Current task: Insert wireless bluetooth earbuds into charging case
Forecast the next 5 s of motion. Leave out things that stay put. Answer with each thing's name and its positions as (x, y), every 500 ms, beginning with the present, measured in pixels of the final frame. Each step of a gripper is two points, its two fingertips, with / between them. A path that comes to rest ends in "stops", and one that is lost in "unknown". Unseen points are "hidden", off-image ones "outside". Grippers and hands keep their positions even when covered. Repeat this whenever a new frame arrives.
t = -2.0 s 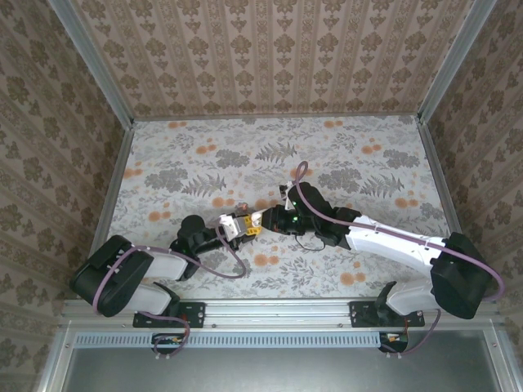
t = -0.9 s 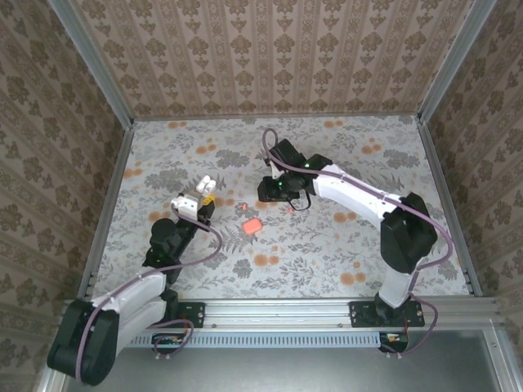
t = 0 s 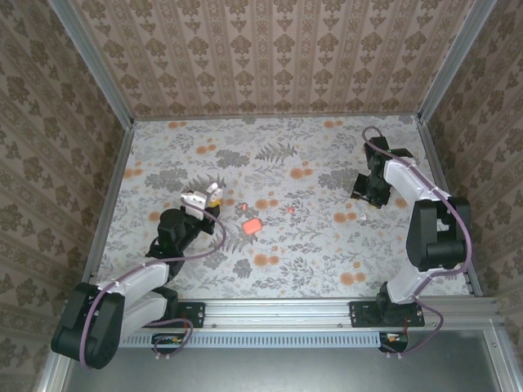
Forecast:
robot's right gripper: (356, 199)/(368, 204) (361, 209)/(373, 214) (358, 210)/(369, 214) (356, 209)/(365, 212) (345, 207)/(352, 209) (347, 207)/(355, 209) (350, 216)/(358, 218) (354, 214)/(363, 217) (359, 204)/(369, 207) (356, 202)/(366, 205) (356, 207)/(364, 209)

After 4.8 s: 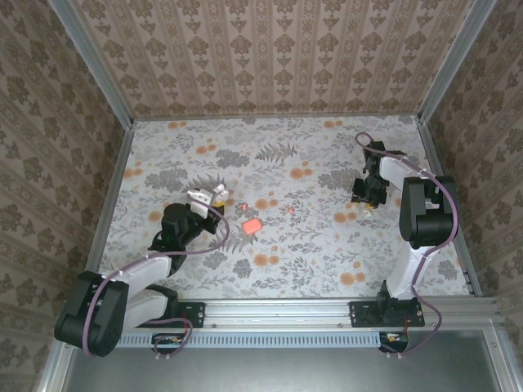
white charging case: (221, 192) (221, 192) (221, 192) (224, 193) (230, 196) (234, 197) (244, 199) (262, 199) (279, 199) stops
white earbud: (368, 213) (368, 220) (365, 220) (364, 220) (364, 221) (363, 221) (352, 218) (326, 209) (300, 200) (292, 199) (289, 200)
robot's left gripper: (219, 199)/(223, 201) (219, 199)/(223, 201) (219, 199)/(223, 201) (221, 199)/(225, 201) (228, 201)/(231, 204) (229, 201)/(232, 204) (250, 211)/(253, 214) (274, 209)/(276, 213) (280, 205)/(282, 208) stops
robot's right gripper: (356, 203)/(365, 205) (356, 211)/(363, 213) (353, 217)/(361, 219) (360, 214)/(372, 217) (361, 217)/(370, 220) (362, 217)/(368, 219) (356, 210)/(362, 212) (322, 197)/(327, 198) (299, 193)/(304, 193) (292, 195)/(296, 194) (290, 195)/(295, 194)

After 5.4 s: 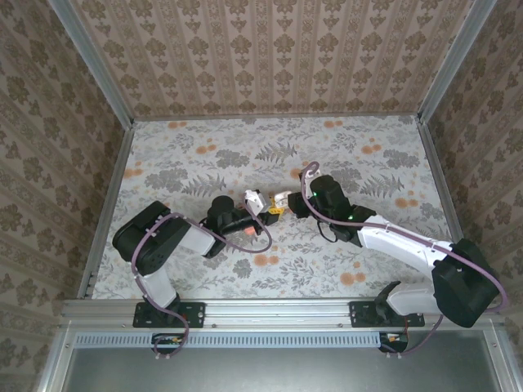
white charging case: (283, 199) (282, 198) (282, 198) (275, 199) (263, 199) (250, 195) (248, 198) (247, 198) (244, 196) stops
white earbud: (288, 200) (287, 200) (288, 200) (296, 218) (306, 241) stops
robot's left gripper: (283, 204)/(285, 208) (282, 202)/(284, 206) (282, 202)/(284, 206) (276, 206)/(278, 209) (260, 205)/(263, 208) (249, 201)/(252, 204) (248, 203)/(251, 206) (245, 203)/(248, 206) (242, 201)/(245, 204) stops
robot's right gripper: (289, 196)/(294, 194) (291, 194)/(295, 193) (291, 193)/(295, 191) (298, 195)/(302, 193) (298, 226)/(300, 224) (299, 237)/(302, 234) (298, 233)/(305, 228) (308, 232)/(321, 235) (304, 239)/(314, 243) (294, 228)/(302, 231) (302, 239)/(314, 245)

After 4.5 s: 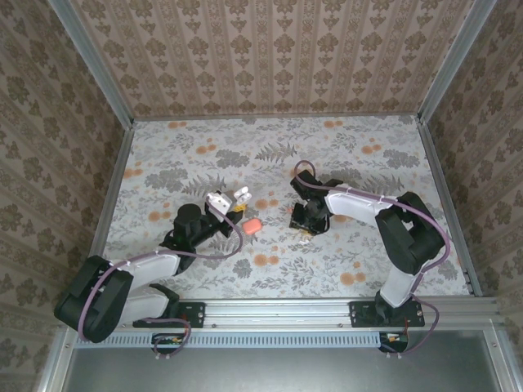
white charging case: (242, 195) (241, 195) (241, 194) (240, 194) (239, 194) (239, 195) (230, 193) (220, 191) (210, 189) (213, 192) (216, 193)
white earbud: (306, 241) (305, 240) (304, 239) (303, 238) (301, 237) (299, 235) hidden hidden hidden hidden (288, 252)
robot's left gripper: (241, 201)/(244, 204) (240, 202)/(244, 205) (239, 201)/(243, 203) (238, 200)/(242, 203) (238, 199)/(241, 202) (237, 201)/(241, 204) (219, 192)/(223, 194) (205, 193)/(209, 194) (206, 196)/(210, 197) (212, 201)/(216, 202) (217, 200)/(221, 201)
robot's right gripper: (294, 228)/(302, 231) (301, 238)/(314, 244) (299, 239)/(309, 244) (293, 229)/(300, 233) (295, 231)/(302, 234) (294, 233)/(299, 234) (291, 232)/(295, 229) (286, 247)/(288, 242) (286, 256)/(289, 247) (279, 241)/(289, 230) (291, 244)/(303, 249)

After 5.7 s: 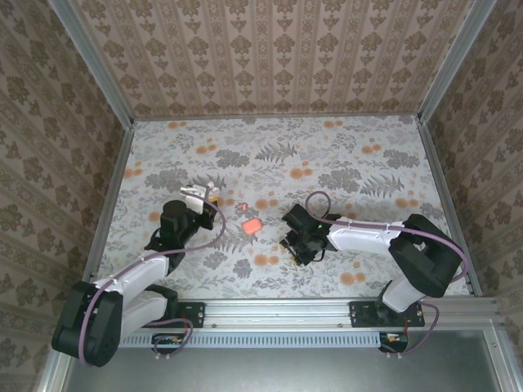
white charging case: (212, 189) (209, 188) (201, 187) (193, 185) (189, 183) (189, 182) (189, 182) (191, 182) (192, 182) (191, 181) (196, 182)
robot's left gripper: (211, 196)/(215, 197) (209, 196)/(213, 197) (202, 195)/(206, 195) (191, 190)/(195, 190) (189, 189)/(193, 189) (189, 189)/(193, 189) (189, 188)/(193, 188) (193, 188)/(196, 188) (192, 188)/(196, 188) (192, 188)/(196, 188) (197, 189)/(201, 189)
robot's right gripper: (284, 248)/(291, 257) (285, 246)/(289, 250) (279, 225)/(284, 225) (288, 243)/(291, 239) (290, 256)/(292, 251) (290, 257)/(293, 246) (285, 245)/(293, 239) (287, 251)/(298, 253) (284, 251)/(294, 254) (285, 255)/(292, 257) (287, 248)/(293, 249)

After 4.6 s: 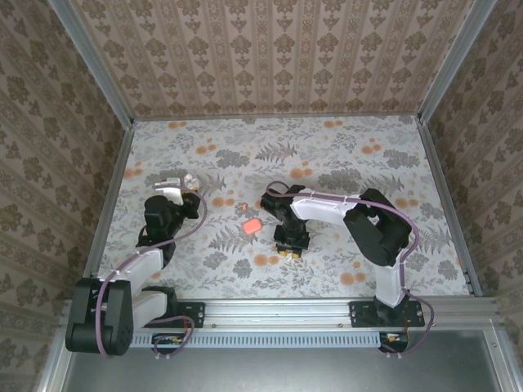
white charging case: (191, 181) (205, 185) (241, 195) (246, 196) (251, 197) (256, 198) (256, 198) (257, 198) (257, 197) (258, 197) (262, 202)
white earbud: (288, 256) (290, 251) hidden hidden hidden (261, 198) (258, 199) (258, 200) (257, 199) (258, 200) (265, 205)
robot's left gripper: (192, 188)/(196, 188) (202, 189)/(206, 190) (244, 203)/(246, 206) (254, 208)/(256, 212) (256, 204)/(257, 208) (256, 203)/(258, 207) (257, 204)/(258, 208) (257, 205)/(259, 209) (258, 203)/(259, 206) (258, 203)/(260, 207) (261, 206)/(263, 210)
robot's right gripper: (285, 255)/(292, 257) (286, 242)/(291, 242) (269, 207)/(273, 205) (263, 199)/(266, 195) (263, 197)/(266, 193) (262, 197)/(266, 193) (261, 201)/(265, 196) (259, 203)/(266, 195) (257, 202)/(267, 191) (262, 196)/(276, 184) (277, 210)/(290, 189)

